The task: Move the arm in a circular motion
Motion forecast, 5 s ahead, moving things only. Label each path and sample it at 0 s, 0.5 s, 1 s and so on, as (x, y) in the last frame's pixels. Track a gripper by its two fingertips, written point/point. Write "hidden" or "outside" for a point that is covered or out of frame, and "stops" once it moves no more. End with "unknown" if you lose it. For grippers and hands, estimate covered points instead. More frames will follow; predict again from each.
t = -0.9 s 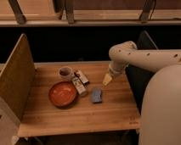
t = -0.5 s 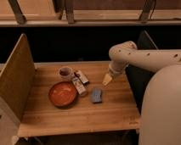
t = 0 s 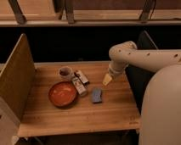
robot's right gripper: (117, 75)/(104, 87) (117, 75)/(104, 87) (117, 75)/(104, 87) (117, 74)/(105, 86) (100, 61)/(91, 75) (81, 64)/(77, 79) (78, 73)/(75, 89) (100, 69)/(93, 86) (110, 60)/(101, 76) (86, 65)/(80, 81) (80, 74)/(76, 92)

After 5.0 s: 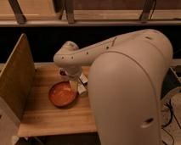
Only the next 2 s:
robot's right gripper: (80, 74)/(76, 92) (100, 76)/(92, 93) (110, 65)/(100, 81) (91, 68)/(84, 85) (88, 78)/(83, 96)

